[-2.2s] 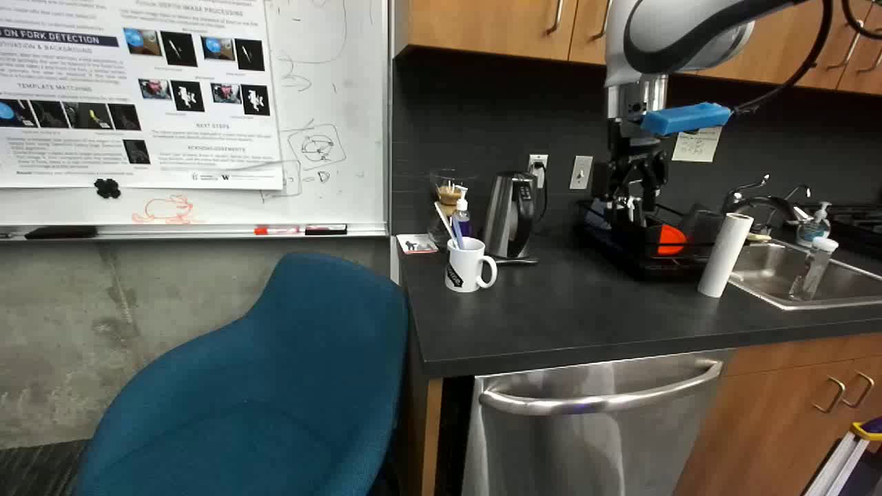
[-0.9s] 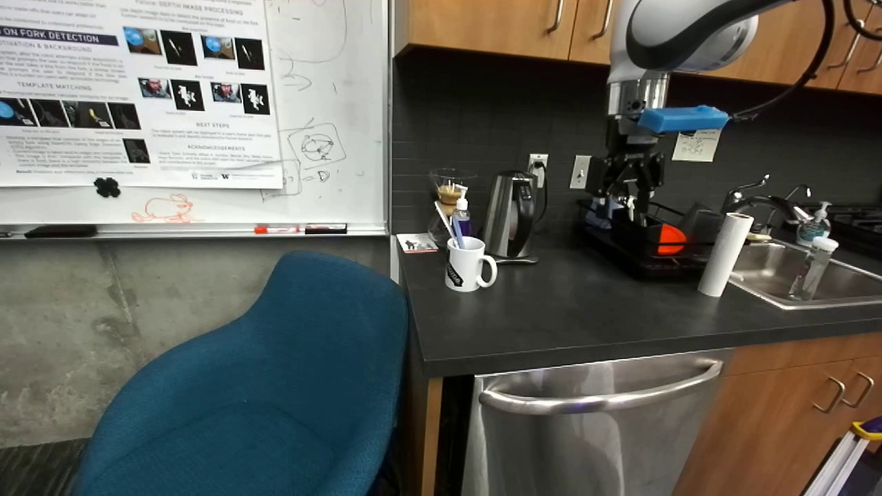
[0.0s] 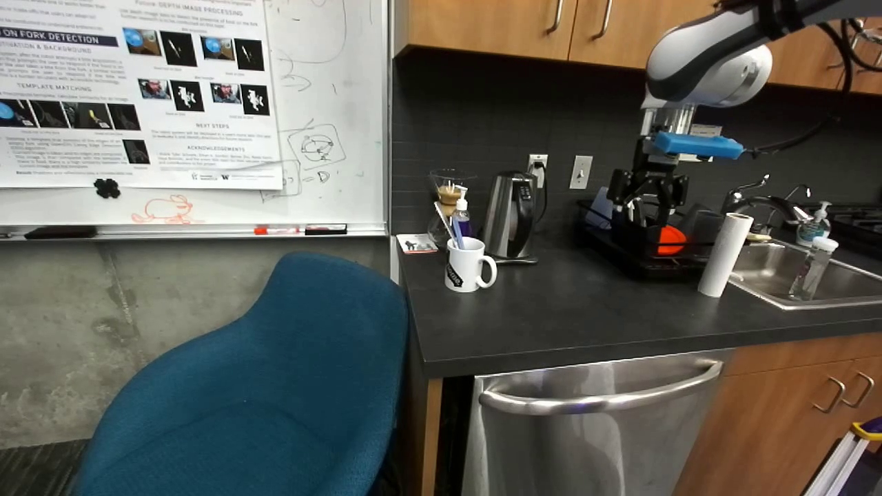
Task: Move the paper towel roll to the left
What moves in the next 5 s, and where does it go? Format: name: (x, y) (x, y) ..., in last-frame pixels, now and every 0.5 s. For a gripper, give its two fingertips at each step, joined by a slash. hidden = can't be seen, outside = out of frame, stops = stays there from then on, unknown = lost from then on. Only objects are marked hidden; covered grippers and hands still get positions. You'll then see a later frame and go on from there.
gripper: (659, 228)/(620, 226) (682, 230)/(644, 226) (701, 214)/(664, 210) (693, 215)/(669, 212) (691, 214)/(688, 213) (703, 206)/(702, 206) (714, 208)/(714, 208) (730, 209)/(730, 209) (739, 208)/(738, 208) (738, 213)/(738, 213) (734, 217)/(734, 217)

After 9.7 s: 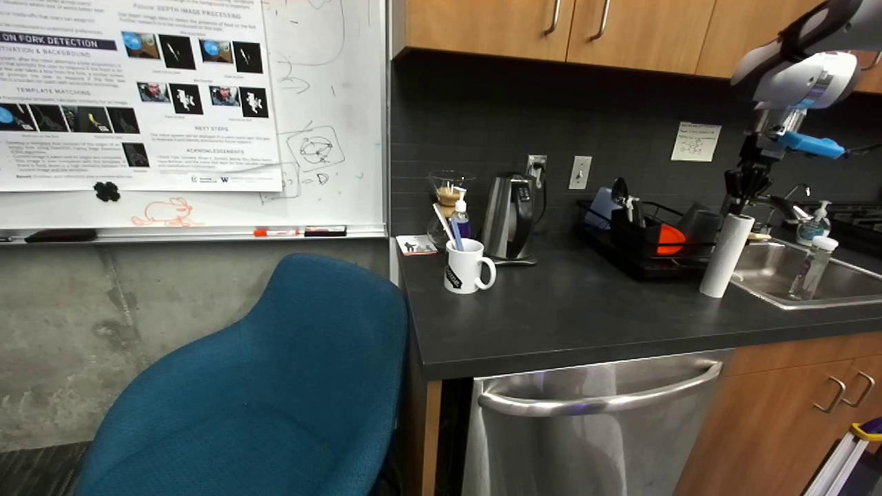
gripper: (734, 214)/(734, 214) (736, 215)/(736, 214) (738, 217)/(737, 217) (738, 217)/(737, 217) (738, 217)/(738, 217) (739, 217)/(738, 217) (744, 218)/(743, 218) (742, 220)/(742, 220) (738, 221)/(732, 221) (742, 221)/(734, 220) (754, 213)/(745, 212)

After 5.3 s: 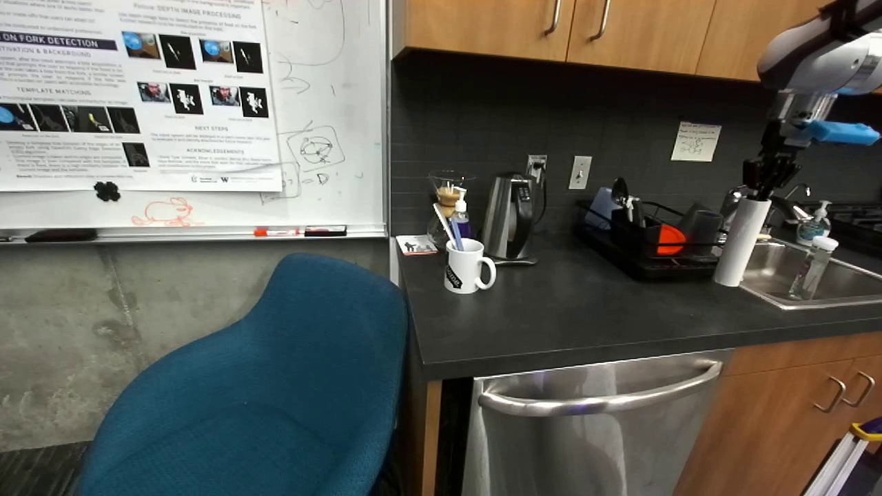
white paper towel roll: (741, 241) (737, 233) (719, 216) (679, 198) (638, 187) (599, 183) (565, 186) (544, 197) (531, 205) (525, 212) (521, 219)
gripper: (758, 206)/(750, 206) (756, 196)/(748, 196) (740, 176)/(731, 177) (702, 155)/(693, 155) (661, 148)/(653, 150) (613, 139)/(605, 140) (581, 144)/(573, 145) (559, 159)/(550, 159) (543, 164)/(533, 164) (532, 178)/(521, 178) (525, 188)/(515, 189)

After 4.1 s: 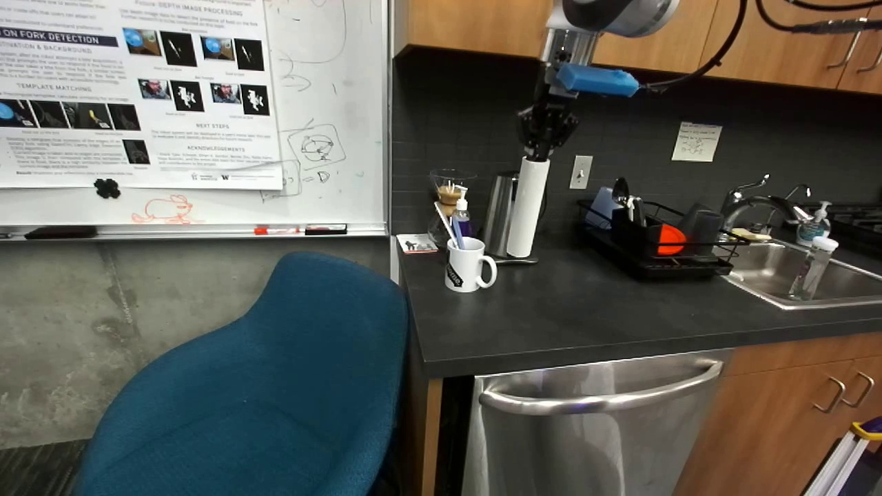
white paper towel roll: (528, 207) (524, 214) (520, 221) (516, 228) (514, 234) (514, 241) (517, 246) stops
gripper: (540, 168)/(529, 168) (529, 181)/(518, 181) (525, 191)/(515, 191) (526, 191)/(516, 191) (523, 196)/(512, 196) (521, 205)/(511, 204) (526, 211)/(515, 211) (525, 213)/(514, 213) (520, 213)/(518, 213) (519, 208)/(519, 208) (519, 193)/(519, 193)

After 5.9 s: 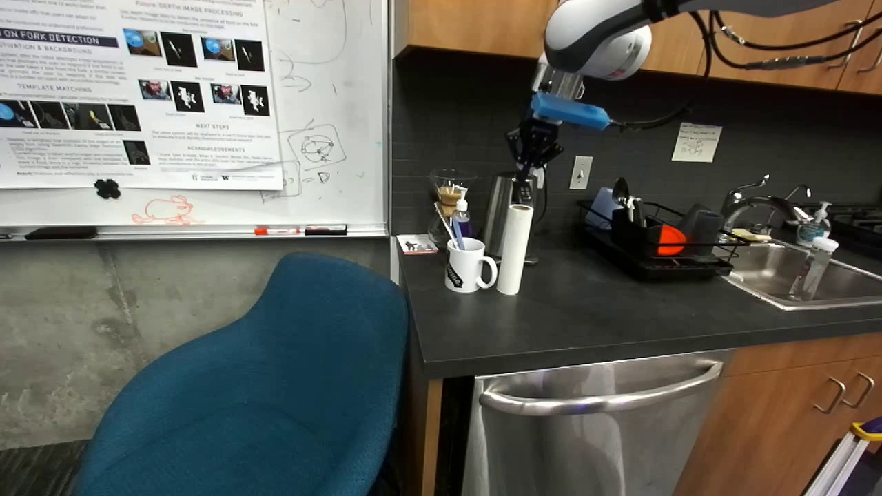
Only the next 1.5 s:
gripper: (521, 181)/(521, 181) (534, 183)/(531, 183) (564, 190)/(544, 188) (590, 191)/(558, 191)

